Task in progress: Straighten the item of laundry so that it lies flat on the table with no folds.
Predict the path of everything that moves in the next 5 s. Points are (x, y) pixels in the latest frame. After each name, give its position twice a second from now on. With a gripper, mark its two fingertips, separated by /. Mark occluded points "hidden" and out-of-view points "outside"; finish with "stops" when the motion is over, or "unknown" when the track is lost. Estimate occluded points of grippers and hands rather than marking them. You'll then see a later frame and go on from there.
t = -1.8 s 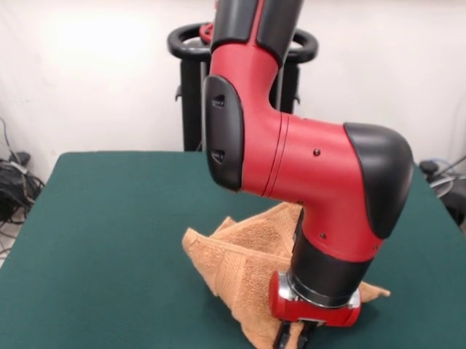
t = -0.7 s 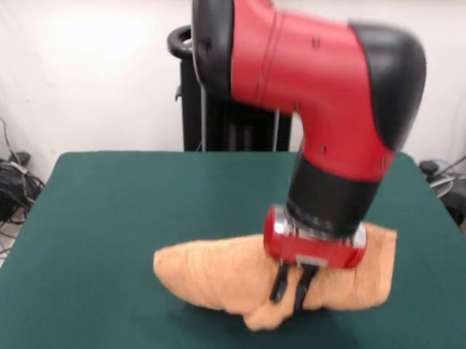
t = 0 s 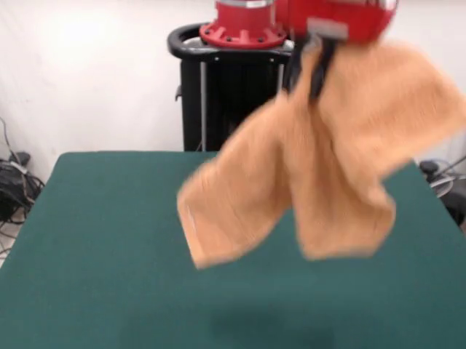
orange towel: (319, 151) (257, 79) (205, 65) (150, 72) (142, 66) (156, 212) (160, 255) stops
gripper: (303, 83)/(302, 83) outside outside outside outside outside outside outside (147, 24)/(106, 13) (161, 180)/(122, 175) (191, 229)/(158, 227)

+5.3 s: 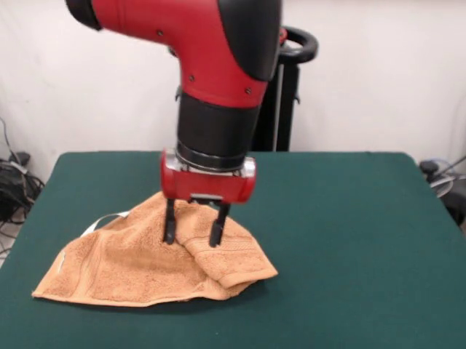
gripper: (212, 242)/(181, 242) (244, 254)/(214, 255) (267, 297)/(235, 297) (282, 338)/(250, 336) (269, 342)/(240, 340) (251, 310)/(223, 308) (243, 234)/(217, 231) (243, 232)/(216, 229) (238, 240)/(211, 236) (212, 233)/(187, 228) (192, 213)/(168, 208)

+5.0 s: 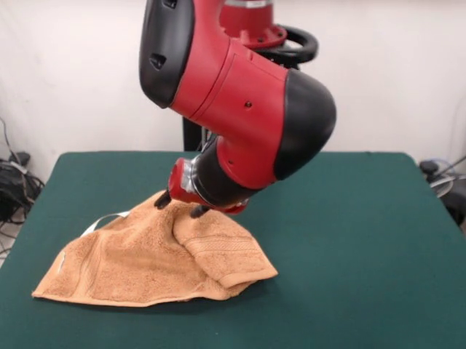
gripper: (192, 213)/(168, 209) (187, 216)/(164, 211) (160, 237)/(160, 237) (149, 239)/(149, 239) (156, 238)/(156, 238) (179, 253)/(179, 253) (219, 257)/(219, 257) (269, 257)/(269, 257) (287, 250)/(287, 250) (293, 250)/(293, 250) (302, 253)/(302, 253)

